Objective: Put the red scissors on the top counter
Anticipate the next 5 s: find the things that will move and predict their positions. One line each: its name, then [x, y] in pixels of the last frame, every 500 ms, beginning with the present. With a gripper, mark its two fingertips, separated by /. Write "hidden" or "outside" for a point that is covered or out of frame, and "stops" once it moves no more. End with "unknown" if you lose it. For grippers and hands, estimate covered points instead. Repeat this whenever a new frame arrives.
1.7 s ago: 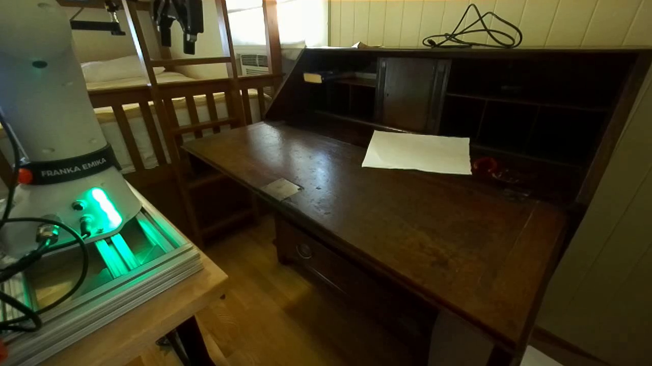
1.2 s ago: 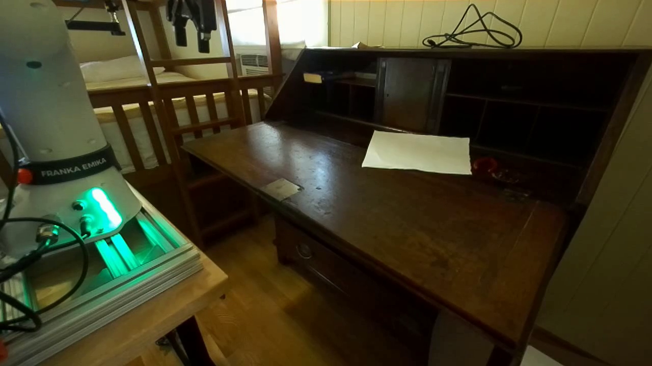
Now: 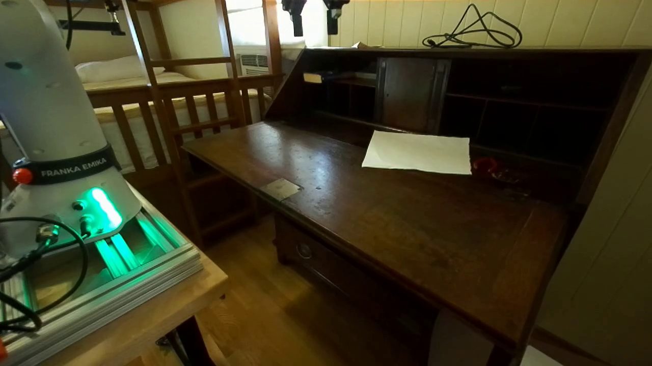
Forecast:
black robot gripper: [298, 36]/[332, 35] [318, 44]/[357, 43] [321, 48]/[361, 47] [348, 63]/[390, 63] [394, 86]/[440, 89] [439, 109]/[489, 115] [451, 123]/[501, 130] [455, 134]/[503, 142] [464, 146]/[509, 154] [471, 151]/[515, 159] [472, 155]/[514, 163]

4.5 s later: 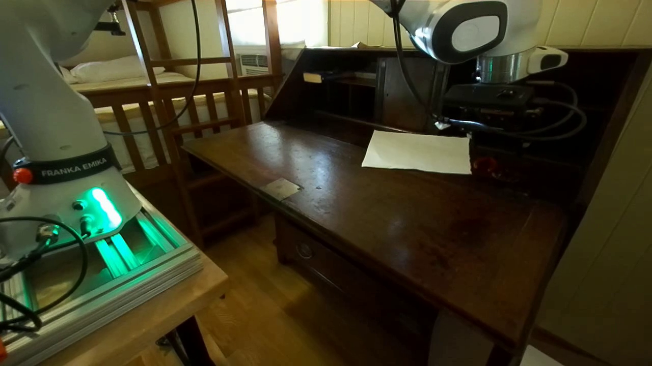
black robot gripper: [472, 151]/[515, 160] [472, 155]/[514, 163] [469, 158]/[511, 166] [467, 160]/[509, 169] [466, 160]/[509, 169] [466, 158]/[509, 168] [466, 157]/[509, 167] [469, 162]/[510, 170] [469, 165]/[511, 173] [469, 165]/[510, 174] [466, 164]/[505, 174]

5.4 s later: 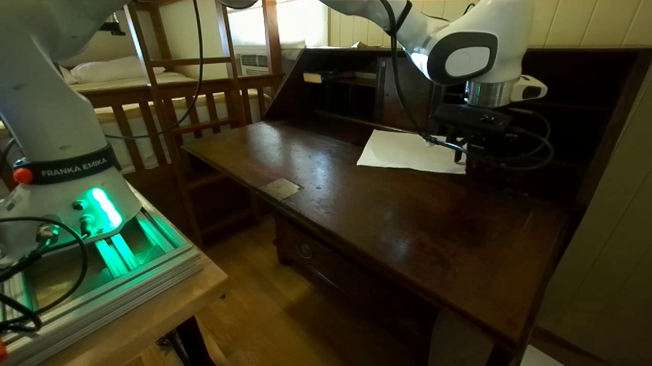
red scissors: [487, 167] [487, 167] [487, 167] [488, 166] [489, 166] [491, 164] [482, 148] [468, 128] [435, 89] [416, 31] [406, 4]
black robot gripper: [457, 162]/[497, 174] [463, 161]/[502, 172] [468, 161]/[506, 171] [472, 163]/[505, 172] [476, 165]/[503, 173] [479, 162]/[503, 170] [469, 146]/[494, 153] [456, 126]/[483, 132] [422, 87]/[449, 92] [404, 35]/[432, 33] [398, 10]/[421, 4]

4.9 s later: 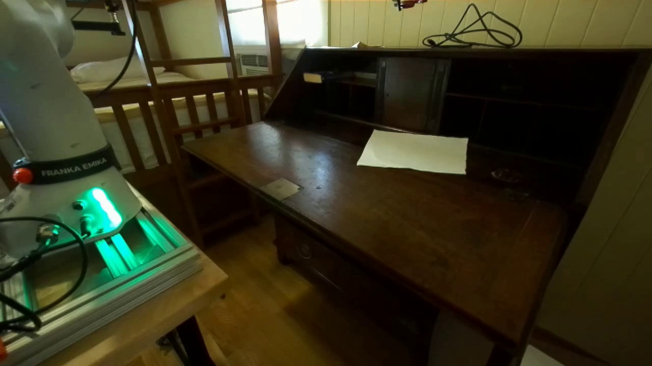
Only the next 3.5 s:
red scissors: [407, 4] [395, 2] [391, 8] [393, 16] [392, 30] [394, 37] [397, 42] [397, 44]
black robot gripper: [399, 10]/[424, 4] [386, 5]/[407, 1] [382, 10]/[403, 9] [384, 19]/[403, 17] [383, 33]/[403, 31] [387, 40]/[406, 38] [390, 44]/[408, 43] [390, 46]/[409, 46]

